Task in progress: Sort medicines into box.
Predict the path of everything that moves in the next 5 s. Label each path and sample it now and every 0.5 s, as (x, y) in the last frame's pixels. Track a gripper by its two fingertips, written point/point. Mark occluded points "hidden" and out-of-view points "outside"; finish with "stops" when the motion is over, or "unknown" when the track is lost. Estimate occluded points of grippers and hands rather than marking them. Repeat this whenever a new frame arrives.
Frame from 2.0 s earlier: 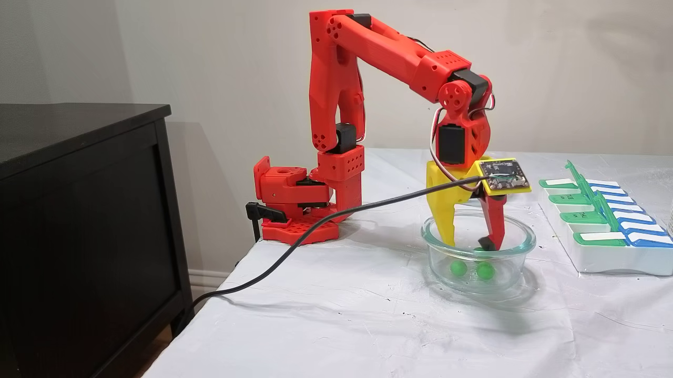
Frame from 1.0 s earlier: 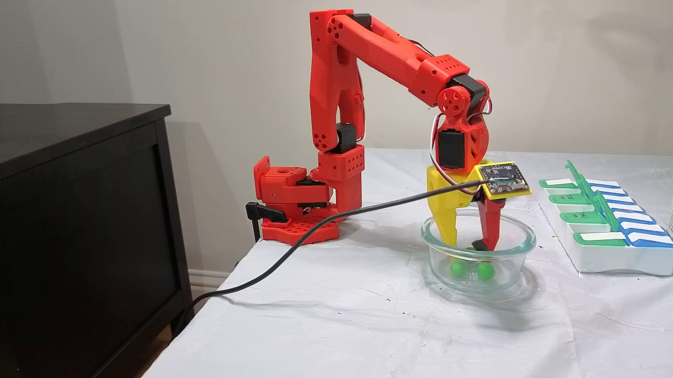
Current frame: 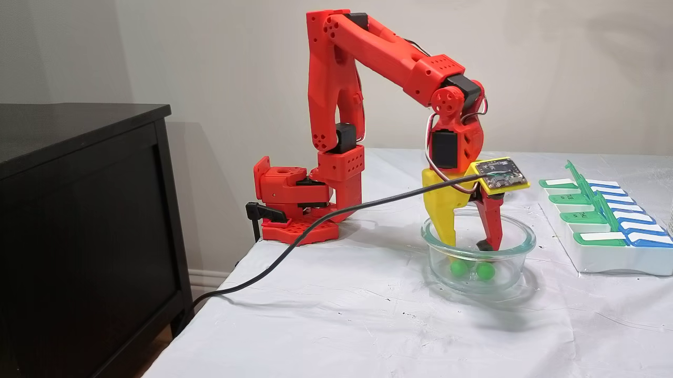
small green ball: (464, 258) (464, 258) (464, 258) (464, 258) (464, 258) (464, 258) (463, 258) (462, 255) (461, 249) (470, 229) (520, 165)
yellow and red gripper: (453, 260)/(485, 252) (452, 259)/(483, 250) (452, 261)/(483, 251) (452, 261)/(483, 250) (452, 262)/(483, 251) (453, 262)/(480, 252) (453, 262)/(475, 252) (453, 260)/(472, 250) (452, 252)/(471, 246) (461, 233)/(480, 228) (511, 171)/(527, 162)

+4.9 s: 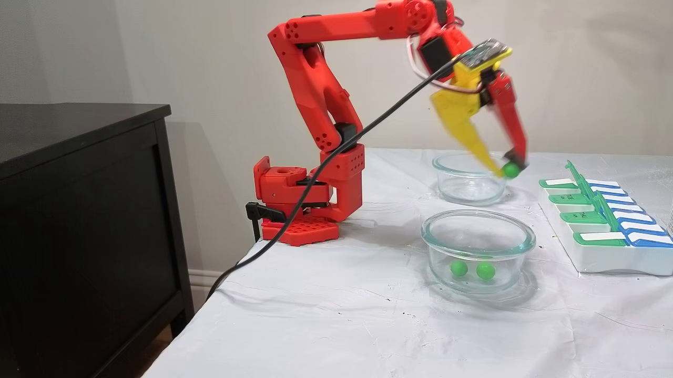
small green ball: (511, 170) (554, 143) (552, 166) (553, 183) (558, 187) hidden hidden hidden hidden hidden hidden
yellow and red gripper: (503, 176)/(518, 168) (547, 150)/(560, 139) (545, 173)/(558, 162) (547, 189)/(560, 178) (550, 193)/(561, 181) (531, 185)/(541, 176) (496, 188)/(506, 186) (471, 220)/(485, 217) (454, 249)/(473, 240) (450, 263)/(470, 249) (453, 266)/(471, 251)

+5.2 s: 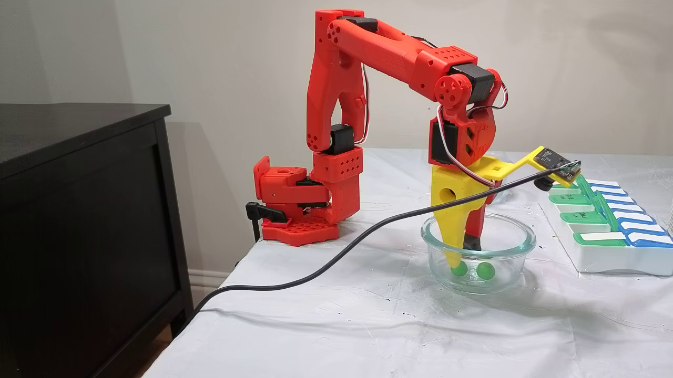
small green ball: (459, 269) (459, 269) (459, 269) (460, 269) (461, 269) (462, 269) (462, 269) (454, 248) (518, 206) (568, 172) (564, 172)
yellow and red gripper: (454, 268)/(471, 251) (453, 268)/(470, 251) (450, 268)/(469, 250) (453, 274)/(470, 257) (453, 276)/(471, 260) (453, 277)/(471, 264) (453, 277)/(469, 265) (444, 258)/(461, 246) (510, 216)/(525, 204) (562, 182)/(576, 170) (558, 182)/(572, 170)

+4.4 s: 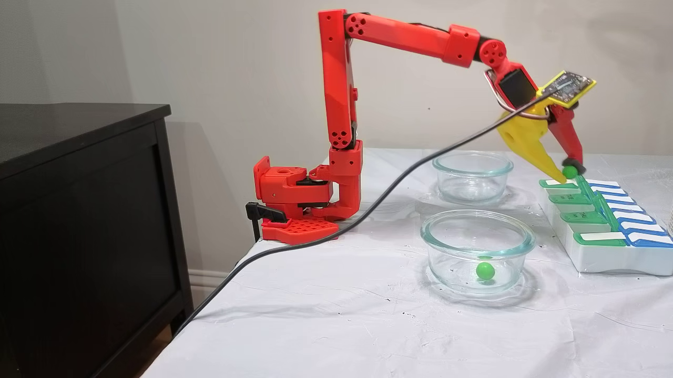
small green ball: (569, 172) (565, 172) (561, 172) (555, 188) (562, 195) (572, 191) hidden hidden hidden hidden hidden
yellow and red gripper: (563, 182)/(577, 170) (559, 182)/(573, 170) (554, 182)/(568, 169) (549, 197)/(563, 185) (556, 206)/(570, 193) (567, 202)/(579, 188) (559, 204)/(583, 186) (535, 204)/(547, 196) (497, 200)/(508, 195) (470, 230)/(489, 222) (468, 251)/(490, 243)

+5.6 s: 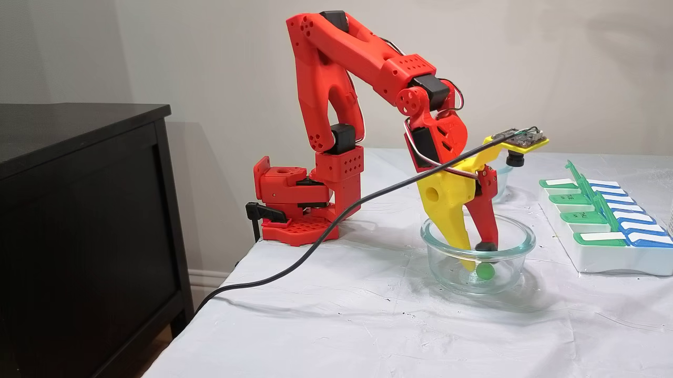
small green ball: (485, 271) (485, 271) (483, 272) (483, 272) (483, 272) (483, 272) (481, 272) (481, 269) (485, 261) (489, 253) (508, 214)
yellow and red gripper: (471, 271)/(488, 255) (466, 280)/(486, 266) (472, 280)/(494, 268) (477, 280)/(498, 268) (477, 280)/(498, 268) (476, 280)/(497, 268) (475, 281)/(493, 269) (473, 278)/(490, 267) (476, 269)/(492, 259) (478, 260)/(495, 251) (500, 226)/(515, 213)

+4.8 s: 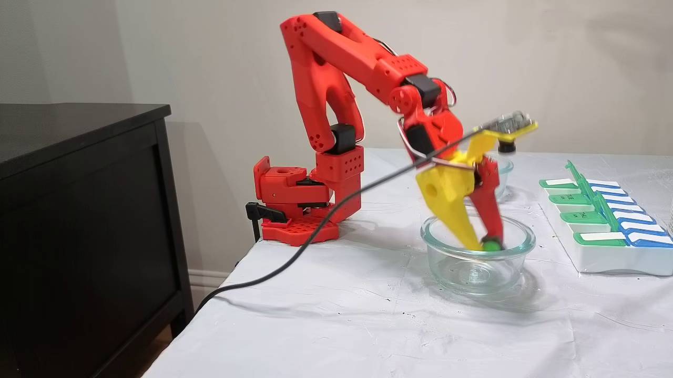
small green ball: (491, 249) (541, 203) (579, 205) hidden hidden hidden hidden hidden hidden hidden hidden
green pill box lid: (574, 173) (574, 173) (574, 173) (574, 173) (574, 173) (574, 173) (574, 173) (570, 178) (564, 185) stops
yellow and red gripper: (480, 255)/(496, 246) (534, 214)/(549, 201) (573, 216)/(587, 201) (583, 227)/(605, 208) (578, 194)/(597, 178) (573, 141)/(578, 134) (581, 154)/(585, 147) (572, 170)/(577, 164) (560, 184)/(567, 178) (555, 191)/(563, 185) (566, 171)/(573, 165)

